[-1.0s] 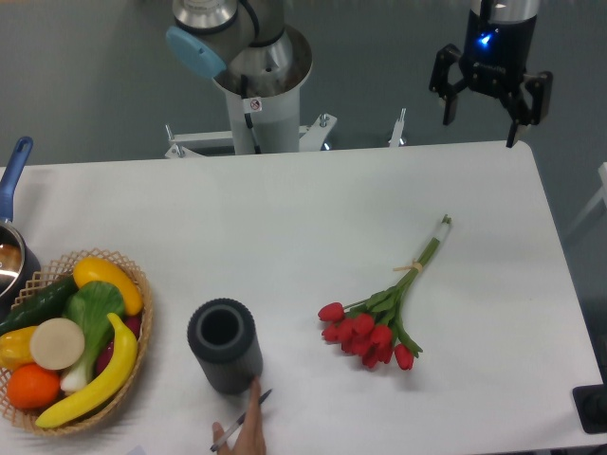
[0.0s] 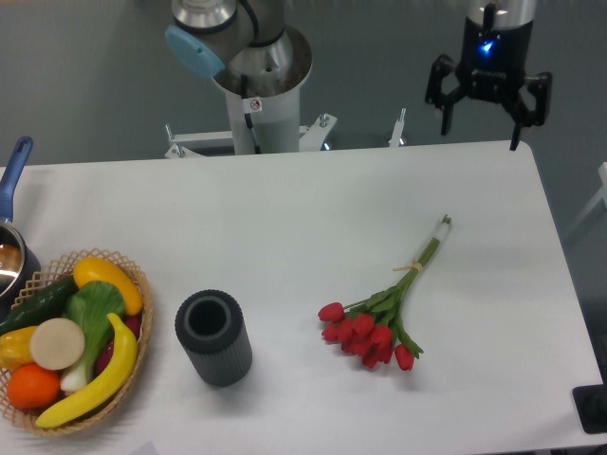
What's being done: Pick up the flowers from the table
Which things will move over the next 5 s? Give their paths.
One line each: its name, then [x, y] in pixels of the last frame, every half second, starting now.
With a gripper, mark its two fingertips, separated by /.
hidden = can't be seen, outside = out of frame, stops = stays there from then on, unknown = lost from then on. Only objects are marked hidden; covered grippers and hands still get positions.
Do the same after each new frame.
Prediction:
gripper: [513, 144]/[449, 131] [489, 177]/[426, 171] [447, 226]/[389, 214] [433, 259]/[379, 245] [420, 279]/[372, 258] [417, 297]/[370, 276] [415, 310]/[369, 287] [410, 311]/[365, 288] [405, 318]/[361, 294] [393, 314]/[366, 299] [389, 311]/[373, 302]

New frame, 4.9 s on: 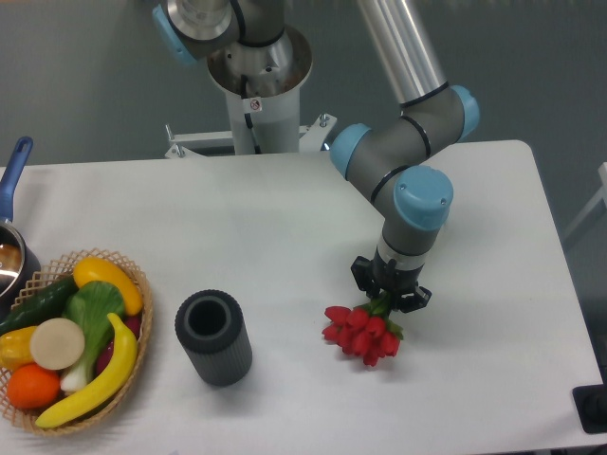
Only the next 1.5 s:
red tulip bouquet: [382, 305] [393, 298] [419, 274] [465, 233]
gripper: [388, 311]/[372, 302] [401, 306]/[384, 298] [421, 293]/[400, 285] [482, 239]/[455, 234]

